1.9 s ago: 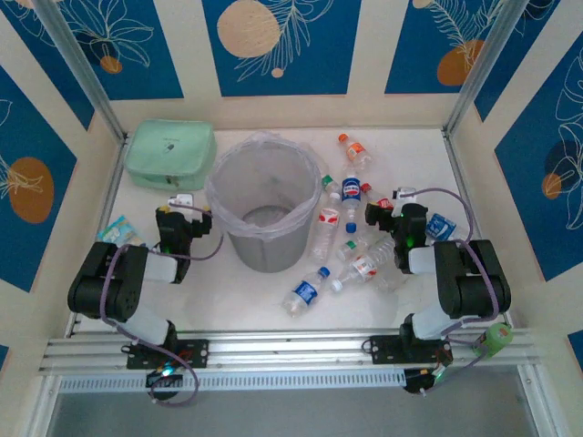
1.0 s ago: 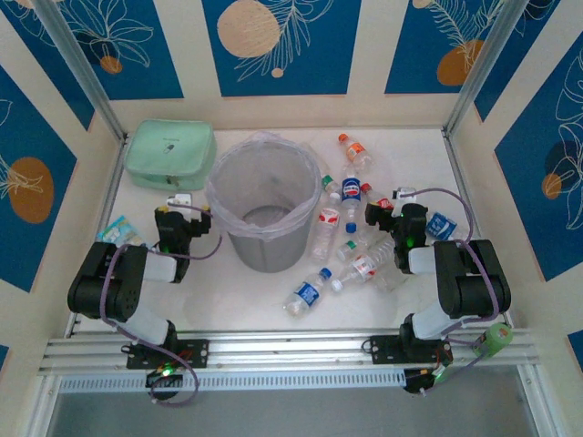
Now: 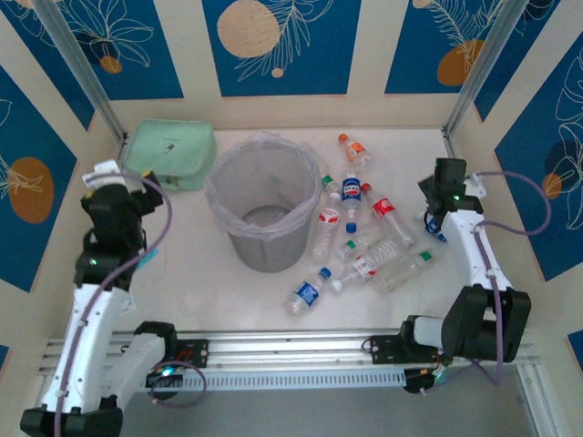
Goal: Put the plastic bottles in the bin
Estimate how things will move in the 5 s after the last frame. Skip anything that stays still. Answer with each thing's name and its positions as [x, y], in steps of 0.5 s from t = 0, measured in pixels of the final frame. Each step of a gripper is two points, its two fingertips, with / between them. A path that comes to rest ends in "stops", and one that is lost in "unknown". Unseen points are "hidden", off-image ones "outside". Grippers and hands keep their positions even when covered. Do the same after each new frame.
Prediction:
blue-label bottle with white cap: [449, 230] [449, 231] [447, 230] [447, 213] [413, 185] [322, 172] [267, 165] hidden hidden hidden hidden
robot's left gripper: [103, 191]/[143, 176] [142, 161]/[179, 153] [197, 161]/[230, 157] [204, 165]/[236, 162] [206, 168]/[235, 168] [204, 176]/[222, 176] [218, 180]/[225, 180] [221, 178]/[226, 178] [222, 177]/[226, 177] [218, 176]/[223, 176] [213, 170]/[217, 170]
robot's right gripper: [434, 187]/[451, 214] [464, 231]/[461, 260] [460, 225]/[458, 249] [459, 220]/[460, 233] [433, 145]/[441, 157] [307, 132]/[319, 130] [252, 166]/[263, 159] [259, 199]/[270, 192] [257, 223]/[277, 212] [256, 190]/[284, 173] [358, 144]/[394, 138]

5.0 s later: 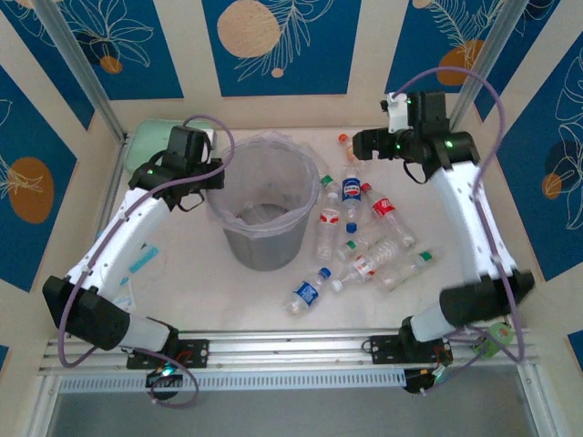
orange-label bottle with orange cap: [355, 152] [355, 152] [356, 151] [359, 143] [362, 115] [313, 150] [264, 185] [253, 208] [251, 220] stops
robot's right gripper: [359, 144]/[394, 139] [351, 157]/[377, 155] [348, 158]/[373, 157] [355, 156]/[369, 157] [368, 113]/[384, 115] [293, 147]/[308, 142] [264, 195]/[278, 187] [262, 224]/[275, 218] [254, 230]/[271, 222] [257, 202]/[283, 185] [325, 168]/[355, 160]

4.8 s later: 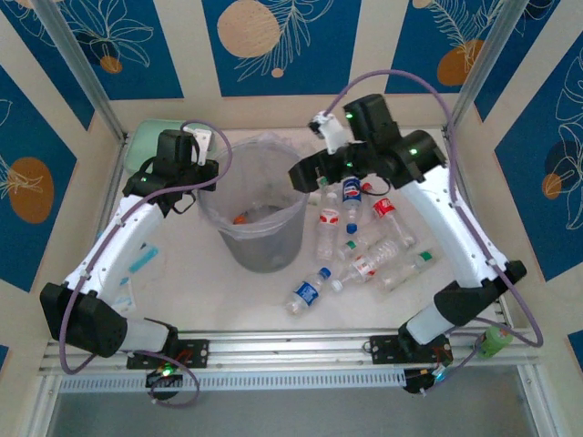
clear bottle with green neck band and cream label: [316, 166] [316, 166] [316, 166] [319, 160] [332, 134] [346, 107] [338, 108] [296, 151] [254, 193] [259, 209] [260, 215]
robot's right gripper: [293, 177]/[321, 162] [344, 160]/[370, 160] [308, 172]/[335, 166] [308, 170]/[327, 166] [313, 165]/[326, 163] [333, 124]/[346, 123] [339, 102]/[353, 100] [263, 145]/[276, 138] [258, 196]/[270, 190] [259, 215]/[270, 211] [252, 223]/[272, 216]

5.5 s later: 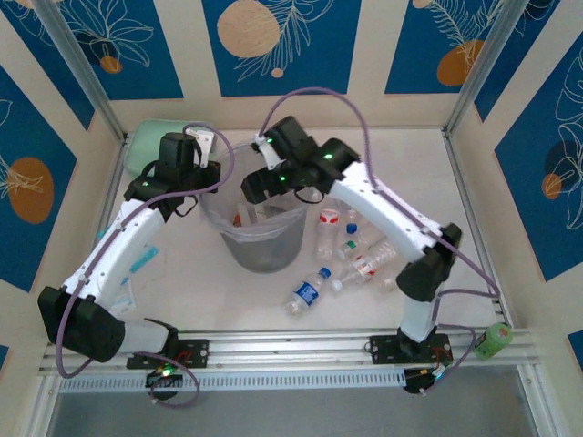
Coca-Cola bottle with red cap: hidden [389, 215] [389, 215] [393, 214] [407, 210] [421, 178] [349, 155] [270, 147] [258, 186] [261, 199] [265, 198]
robot's right gripper: [252, 191]/[278, 177] [343, 181]/[373, 175] [380, 209]/[409, 212] [380, 214]/[407, 217] [397, 209]/[416, 213] [414, 185]/[429, 189] [346, 133]/[360, 133] [259, 156]/[272, 150] [253, 195]/[266, 189] [254, 213]/[269, 206] [255, 216]/[283, 206]

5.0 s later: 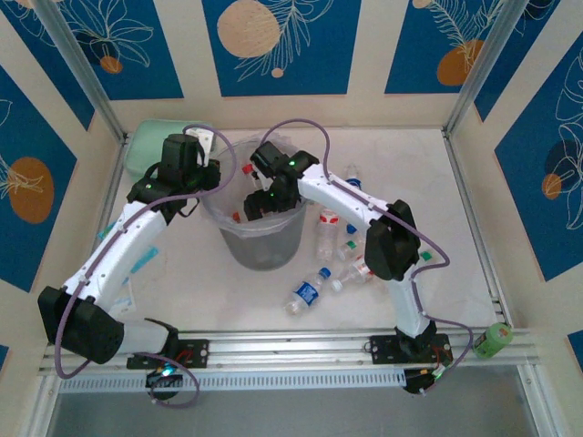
Pepsi bottle with blue cap: [351, 197] [351, 197] [351, 197] [351, 197] [351, 197] [352, 197] [354, 196] [360, 185] [364, 156] [339, 144] [293, 163]
robot's right gripper: [256, 216]/[283, 206] [255, 183]/[287, 169] [350, 161]/[384, 165] [343, 193]/[373, 200] [337, 198]/[365, 205] [343, 192]/[364, 197] [351, 191]/[364, 194] [358, 188]/[366, 191] [369, 147]/[377, 150] [324, 136]/[332, 135] [258, 158]/[267, 155]

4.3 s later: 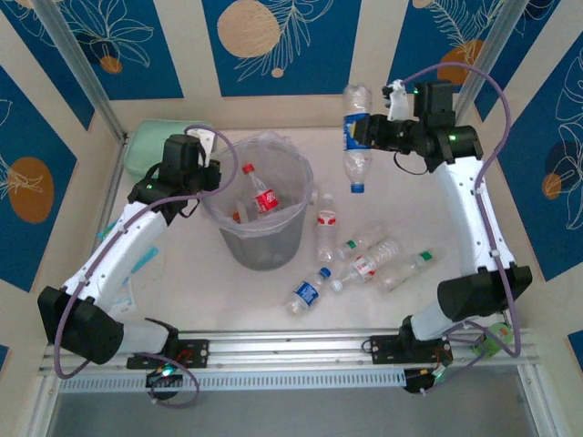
Pepsi bottle with blue cap: [357, 137] [311, 156] [265, 175] [254, 188] [252, 201] [249, 213] [248, 218] [248, 221] stops
robot's right gripper: [354, 131]/[362, 133] [278, 157]/[287, 155] [251, 172]/[260, 170] [250, 192]/[259, 190] [247, 187]/[278, 182] [249, 200]/[258, 198] [248, 204]/[256, 202] [253, 187]/[272, 183] [295, 163]/[322, 162] [370, 196]/[404, 208] [390, 233]/[423, 251]

